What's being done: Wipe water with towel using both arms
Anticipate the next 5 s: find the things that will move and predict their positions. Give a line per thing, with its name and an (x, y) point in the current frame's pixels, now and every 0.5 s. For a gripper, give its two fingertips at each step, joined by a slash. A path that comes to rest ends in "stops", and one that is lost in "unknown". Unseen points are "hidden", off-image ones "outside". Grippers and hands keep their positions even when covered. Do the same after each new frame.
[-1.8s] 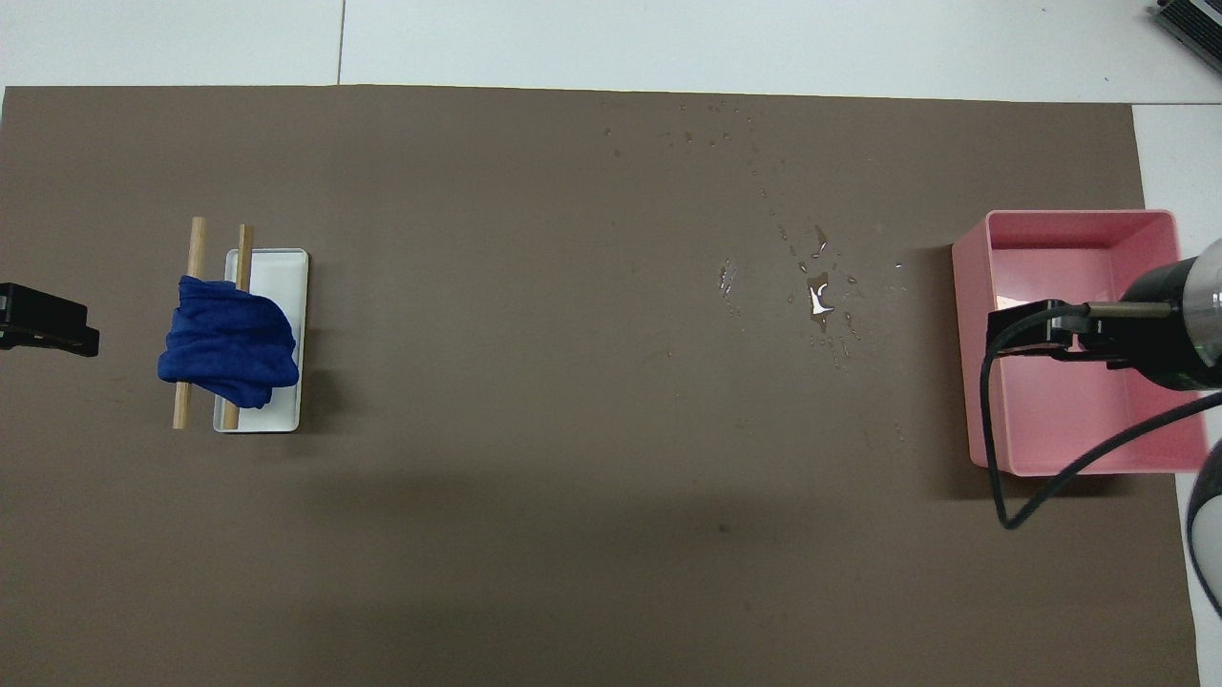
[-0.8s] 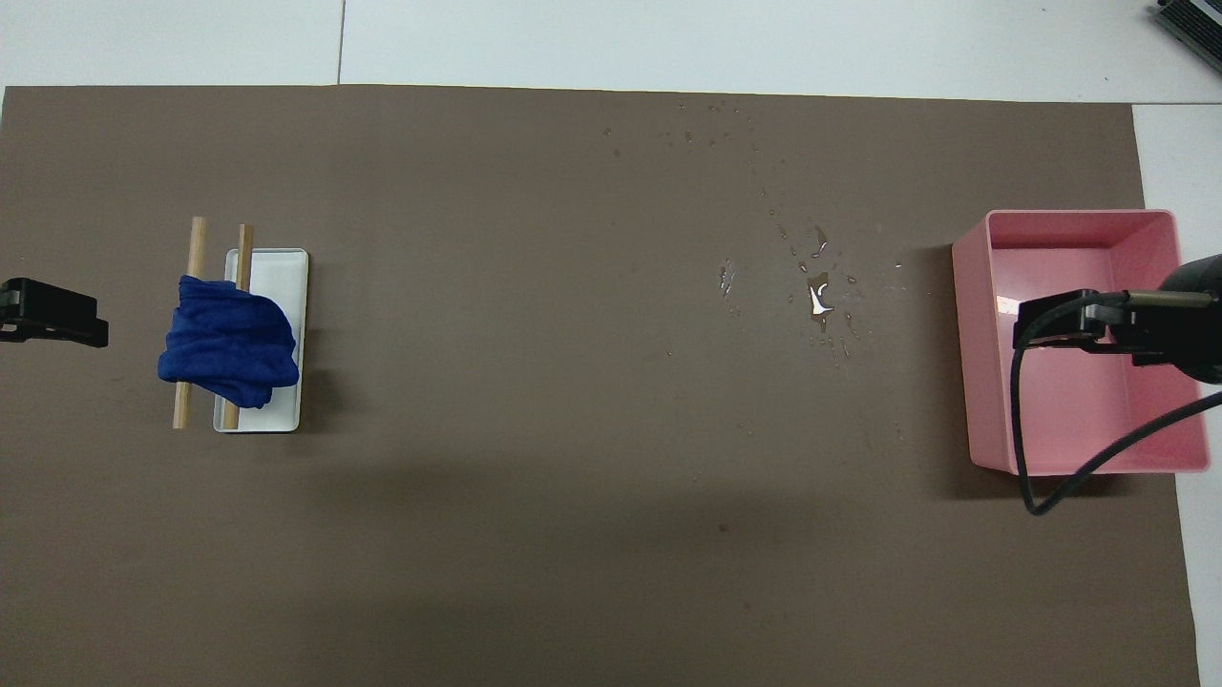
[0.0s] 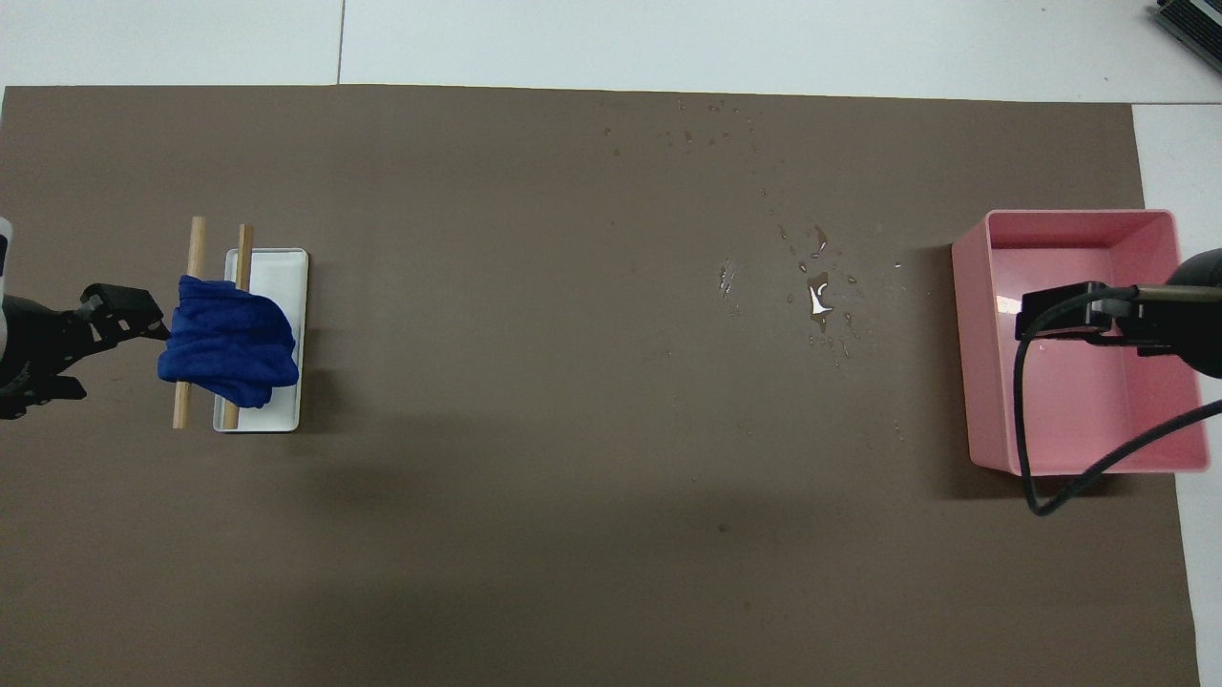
blue towel: (229, 342) (229, 342) (230, 342) (233, 340) (232, 334) (226, 327) (293, 306) (430, 307) (537, 295) (588, 287) (655, 285)
robot's left gripper: (160, 333)/(97, 403) (181, 325)/(152, 404) (198, 308)/(182, 383) (199, 311)/(186, 380) (194, 325)/(191, 339) (184, 294)/(180, 310) (238, 266)/(235, 282) (464, 301)/(462, 319) (496, 263)/(501, 280) (616, 305)/(621, 323) (631, 251)/(639, 269)
robot's right gripper: (1136, 338)/(1019, 325) (1121, 313)/(1008, 300) (1120, 321)/(1008, 308) (1115, 328)/(1004, 315) (1117, 330)/(1006, 317) (1118, 330)/(1007, 317) (1118, 330)/(1006, 317) (1116, 327)/(1005, 314) (958, 342)/(872, 283) (813, 344)/(767, 241) (760, 352)/(724, 247)

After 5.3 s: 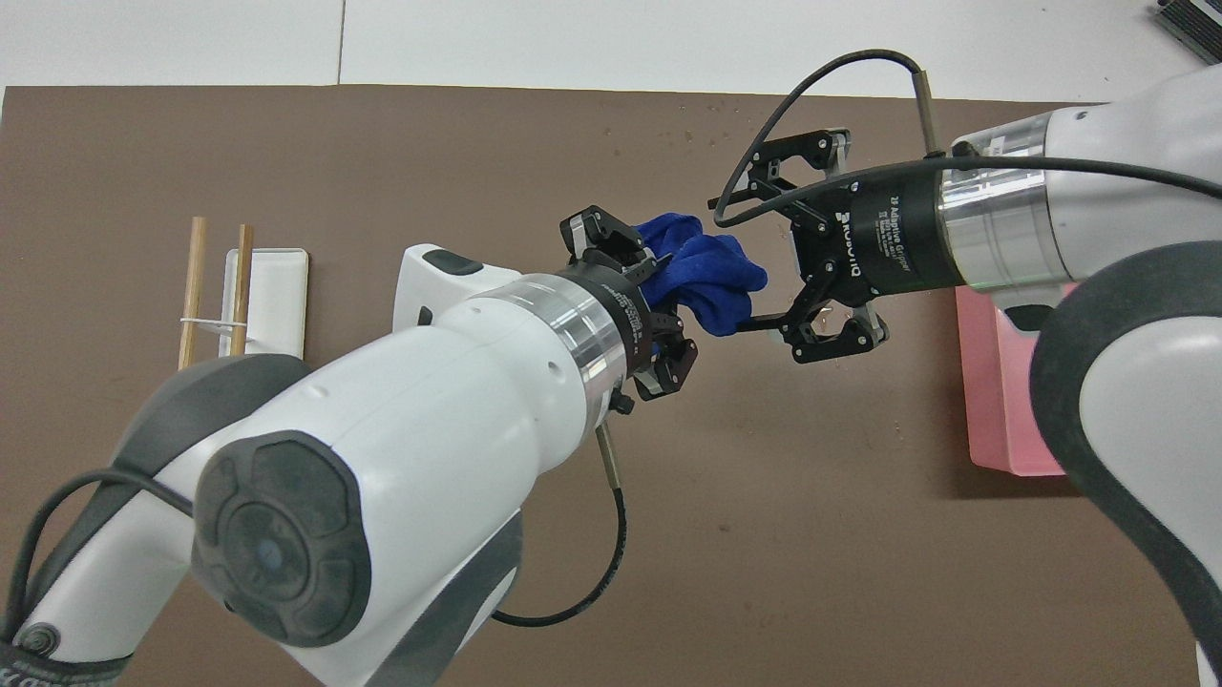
blue towel: (697, 273) (714, 265) (704, 263) (703, 263) (723, 251) (788, 198) (791, 186) (791, 204) (789, 209) (797, 223) (823, 290)
robot's left gripper: (660, 260)/(669, 278) (680, 255)/(689, 273) (677, 250)/(686, 268) (677, 251)/(687, 270) (653, 230)/(682, 293) (532, 224)/(555, 283) (399, 273)/(397, 298) (297, 385)/(288, 391) (206, 400)/(205, 401) (146, 399)/(145, 399) (173, 402)/(172, 402)
robot's right gripper: (739, 322)/(713, 210) (725, 310)/(704, 213) (698, 284)/(692, 258) (700, 276)/(697, 263) (735, 254)/(732, 241) (816, 185)/(814, 173) (832, 169)/(829, 160) (830, 216)/(826, 209) (823, 227)/(819, 221) (835, 266)/(830, 260) (873, 340)/(867, 334)

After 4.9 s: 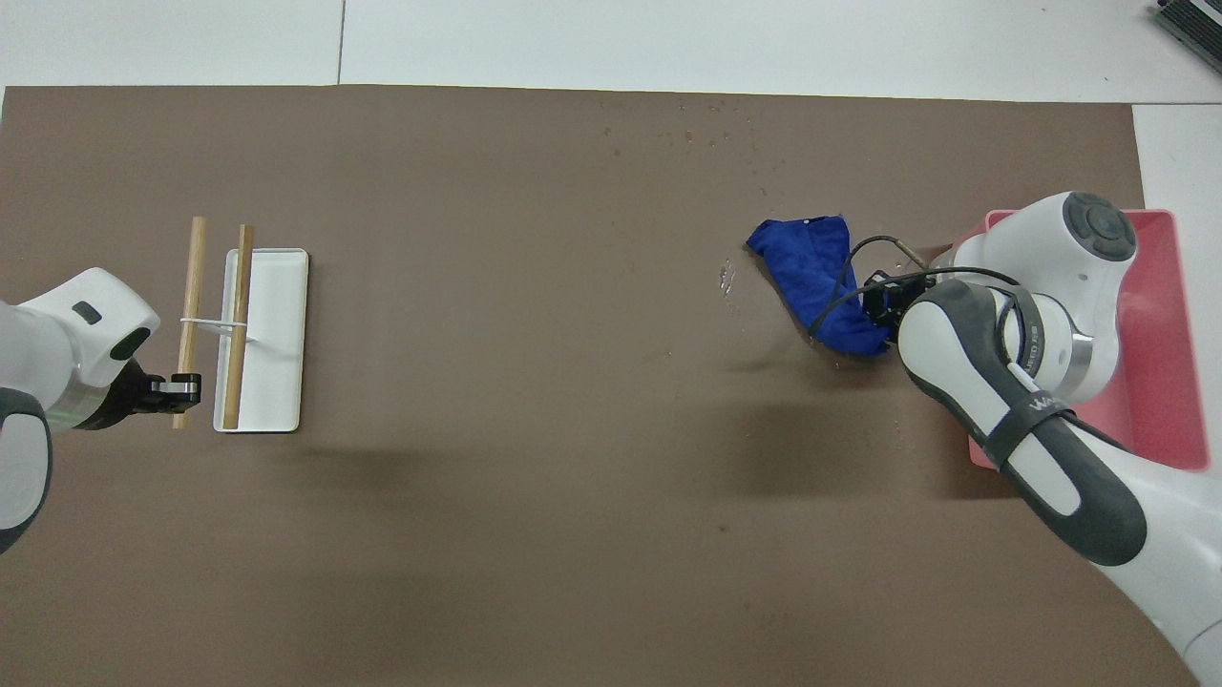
blue towel: (817, 281) (854, 344) (874, 392) (946, 424) (1085, 385) (1124, 369) (1078, 397) (1069, 399) (1074, 407) stops
robot's left gripper: (171, 400)/(170, 400) (111, 421)/(110, 422) (95, 453)/(73, 455) (117, 446)/outside (107, 403)/outside (183, 336)/(73, 344) (190, 352)/(82, 357) (182, 331)/(74, 336) (187, 338)/(79, 343) stops
robot's right gripper: (866, 330)/(860, 324) (900, 395)/(894, 389) (914, 445)/(907, 439) (1005, 436)/(996, 429) (1197, 378)/(1184, 372) (1195, 356)/(1184, 353) (1116, 388)/(1106, 385) (1120, 399)/(1073, 386) (1152, 356)/(1066, 337) (1140, 301)/(1037, 289) (1128, 274)/(1019, 259)

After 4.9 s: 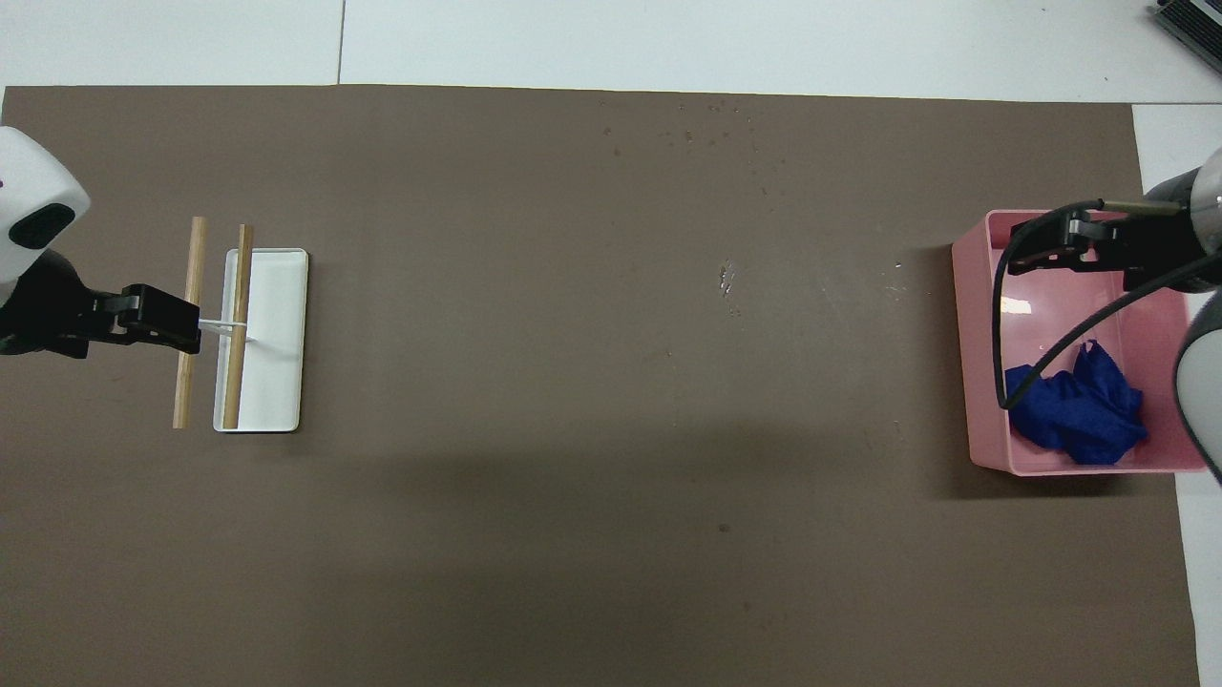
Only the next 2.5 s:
robot's right gripper: (1125, 278)/(1015, 263) (1132, 278)/(1020, 263) (1170, 318)/(1053, 301) (1198, 344)/(1085, 324) (1155, 326)/(1047, 309) (1146, 328)/(1038, 311)

